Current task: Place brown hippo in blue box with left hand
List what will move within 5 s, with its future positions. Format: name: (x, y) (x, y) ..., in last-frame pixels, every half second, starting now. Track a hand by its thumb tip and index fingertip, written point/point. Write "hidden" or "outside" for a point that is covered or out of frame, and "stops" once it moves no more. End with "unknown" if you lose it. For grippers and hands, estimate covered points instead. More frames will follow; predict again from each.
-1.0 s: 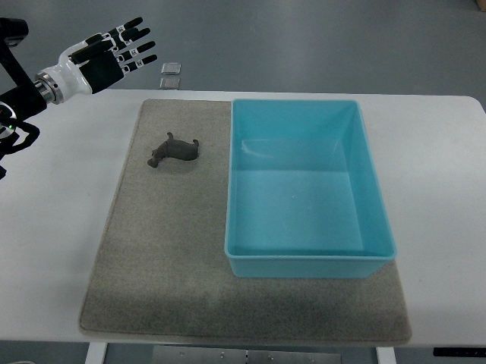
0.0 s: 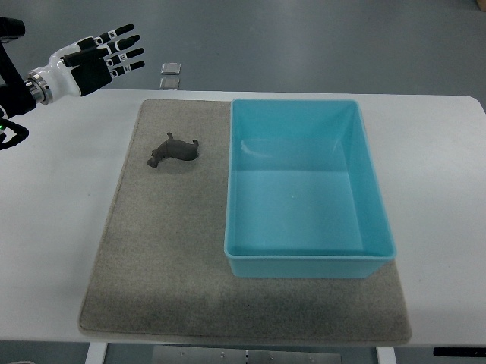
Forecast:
brown toy hippo: (175, 151) (175, 151) (175, 151) (175, 151) (175, 151) (175, 151) (175, 151) (175, 150) (173, 146) (167, 108) (198, 96)
left robot hand: (139, 37)/(133, 26) (149, 73)/(147, 35) (160, 117)/(170, 68) (162, 152)/(183, 101) (171, 168)/(199, 120) (169, 168)/(194, 134) (168, 163)/(189, 142) (170, 158)/(188, 142) (169, 155)/(186, 140) (165, 118)/(181, 102) (196, 107)/(216, 89)

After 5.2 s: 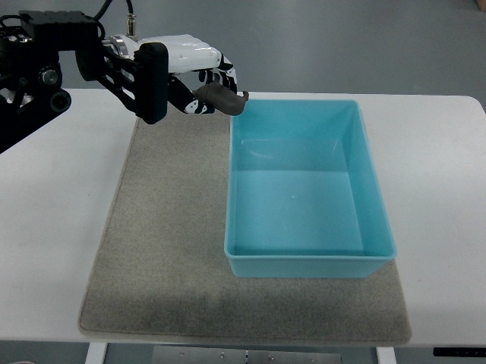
brown toy hippo: (216, 99) (283, 142) (289, 173) (286, 189) stops
left robot hand: (213, 109)/(236, 92) (277, 150)/(301, 138) (280, 178)/(309, 163) (266, 170)/(313, 138) (236, 120)/(266, 81) (207, 70)/(220, 24) (172, 48)/(168, 13) (148, 44)/(145, 34) (135, 45)/(146, 39) (130, 45)/(141, 38) (128, 43)/(140, 36)

